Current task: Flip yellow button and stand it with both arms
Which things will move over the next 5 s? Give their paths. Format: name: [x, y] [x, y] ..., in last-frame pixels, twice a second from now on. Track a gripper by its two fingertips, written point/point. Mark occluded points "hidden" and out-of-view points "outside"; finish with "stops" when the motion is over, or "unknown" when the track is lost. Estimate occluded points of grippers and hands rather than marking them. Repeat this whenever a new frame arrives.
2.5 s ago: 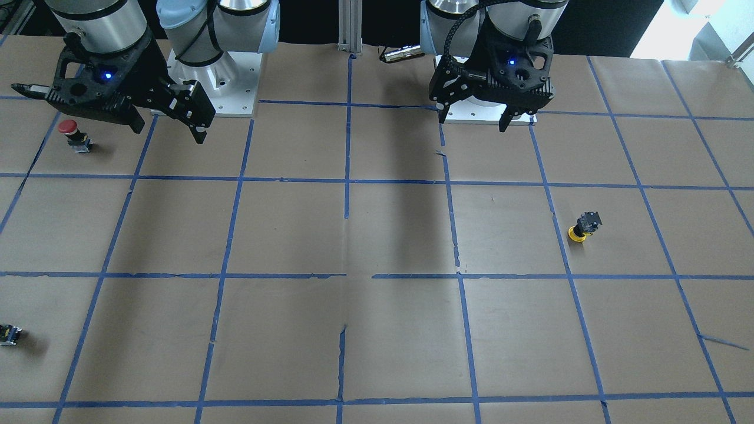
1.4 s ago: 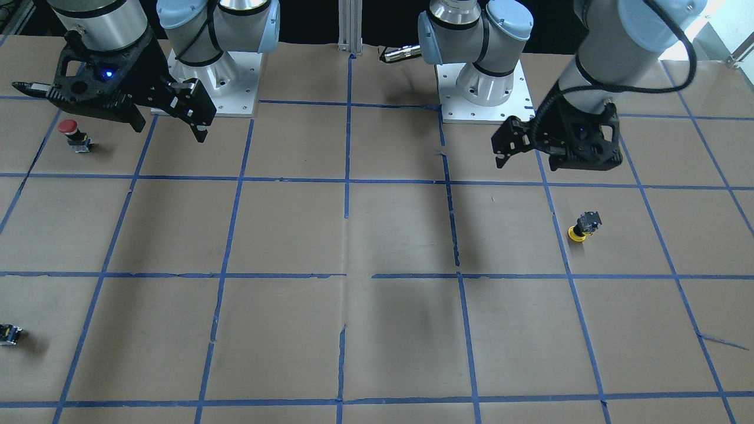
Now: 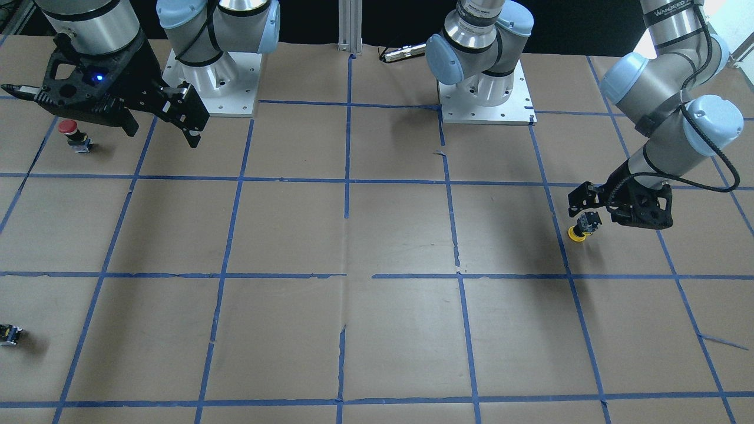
yellow push button: [584, 226] [580, 229] [575, 232] [523, 219] [422, 189] [322, 159] [271, 119] [252, 100] [254, 96] [256, 91] [254, 87]
robot's left gripper: [609, 219]/[571, 215] [605, 224]/[570, 221] [593, 225]/[578, 224] [549, 228]/[538, 224] [445, 205]/[437, 197] [334, 164]/[329, 153] [270, 114]/[269, 101] [261, 104]/[261, 89] [259, 96]/[260, 82] stops
robot's right gripper: [194, 142]/[138, 132] [193, 146]/[137, 137] [195, 150]/[140, 140] [209, 162]/[155, 155] [221, 170]/[172, 161] [229, 168]/[196, 145] [226, 153]/[198, 125] [219, 132]/[191, 103] [232, 112]/[204, 85] [235, 100]/[208, 74] [237, 95]/[211, 71]

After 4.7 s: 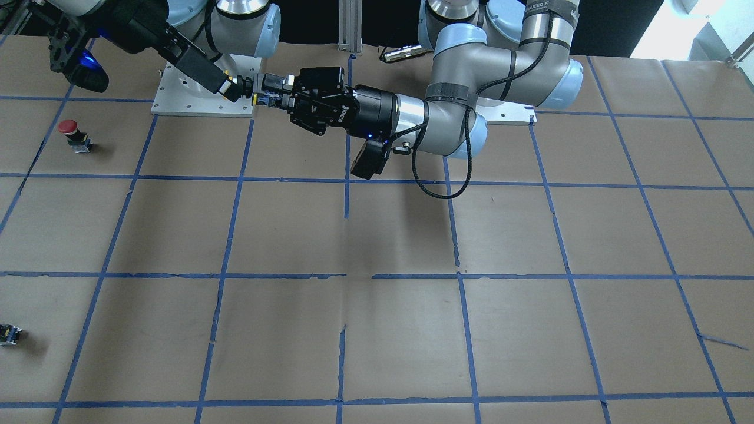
yellow push button: [257, 90] [251, 84] [247, 80] [246, 79] [245, 78] [244, 77] [246, 77] stops
robot's right gripper: [236, 95]/[209, 70] [236, 94]/[216, 76] [231, 90]/[225, 85] [228, 90]/[222, 84] [231, 87]/[205, 64] [232, 75]/[210, 48] [211, 82]/[206, 48] [215, 90]/[215, 55] [223, 85]/[223, 49] [231, 85]/[231, 48] [237, 83]/[236, 49]

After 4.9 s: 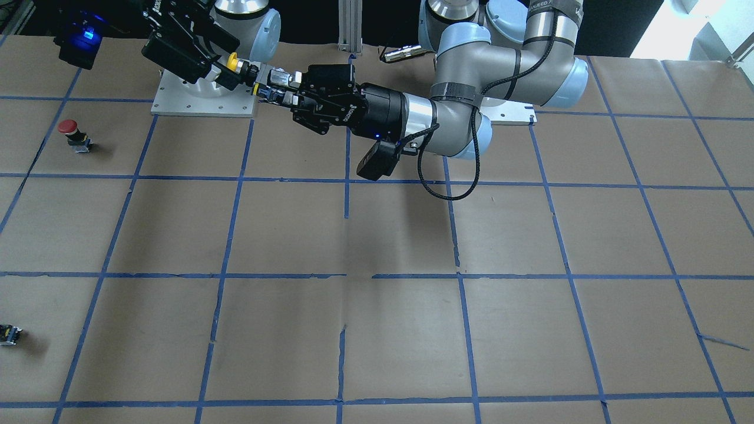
yellow push button: [251, 74] [252, 75] [253, 75] [235, 80] [198, 89] [161, 99] [119, 119] [78, 139] [57, 160] [36, 181] [22, 200]
robot's left gripper: [261, 92]/[265, 78] [261, 92]/[265, 78] [261, 94]/[266, 75] [264, 87]/[272, 49] [267, 100]/[239, 60] [279, 124]/[237, 89] [314, 161]/[263, 142] [385, 163]/[328, 154] [454, 163]/[395, 157] [537, 174]/[480, 171] [548, 161]/[493, 160]
robot's right gripper: [235, 83]/[235, 48] [241, 80]/[241, 57] [242, 78]/[242, 62] [227, 86]/[226, 72] [183, 100]/[170, 93] [156, 100]/[139, 93] [124, 108]/[100, 104] [82, 138]/[53, 136] [55, 177]/[26, 177] [31, 192]/[3, 191] [22, 200]/outside

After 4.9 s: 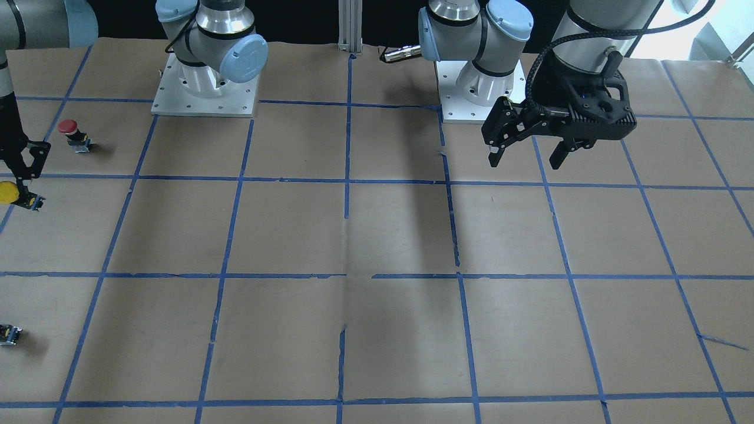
yellow push button: [20, 197] [30, 211] [36, 218] [41, 223] stops
robot's left gripper: [550, 165]/[494, 164] [541, 148]/[488, 147] [545, 117]/[492, 117] [548, 113]/[495, 114] [551, 152]/[496, 156] [543, 158]/[486, 160] [544, 154]/[487, 156] [545, 153]/[488, 155] stops
robot's right gripper: [23, 196]/outside [31, 210]/[6, 210] [38, 216]/[14, 217] [35, 222]/[11, 224] [50, 222]/[27, 224] [46, 219]/[22, 221] [57, 213]/[6, 216] [44, 205]/outside [36, 179]/outside [51, 142]/[4, 138] [135, 114]/[80, 106]

